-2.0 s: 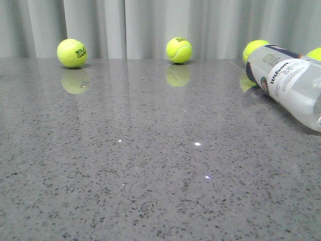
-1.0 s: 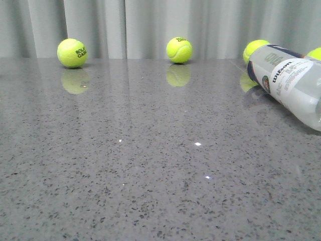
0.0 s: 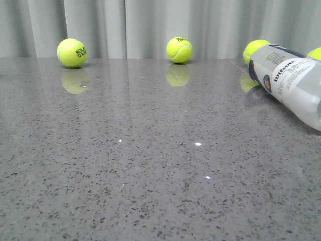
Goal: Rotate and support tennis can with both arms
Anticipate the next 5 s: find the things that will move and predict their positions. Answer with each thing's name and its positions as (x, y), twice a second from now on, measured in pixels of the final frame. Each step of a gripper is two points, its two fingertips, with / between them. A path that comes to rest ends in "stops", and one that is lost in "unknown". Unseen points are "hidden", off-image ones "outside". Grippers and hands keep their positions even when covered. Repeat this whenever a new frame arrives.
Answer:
Wilson tennis ball can: (295, 85) (296, 84) (297, 84) (270, 78) (225, 69) (208, 72) (210, 81) (212, 90) (224, 109) (234, 119) (223, 105)
robot's right gripper: outside outside (287, 57)/outside (279, 72)/(313, 85) (219, 62)/(223, 50) (215, 90)/(211, 74) (217, 94)/(212, 75) (233, 37)/(229, 24) outside outside outside

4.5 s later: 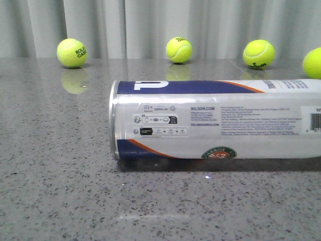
Wilson tennis ball can: (234, 119) (223, 105) (211, 90) (214, 94) (223, 106) (228, 112) (221, 102) (217, 91) (213, 80) (181, 5) (110, 28)
robot's left gripper: outside outside outside outside outside (36, 82)/(56, 44) (110, 93)/(125, 56) (136, 74)/(140, 61) (141, 53)/(142, 51) outside outside

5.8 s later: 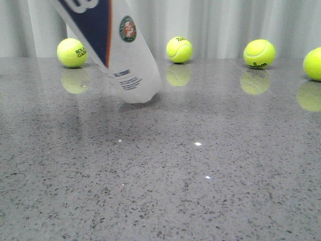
Wilson tennis ball can: (110, 33) (114, 25) (110, 23) stops

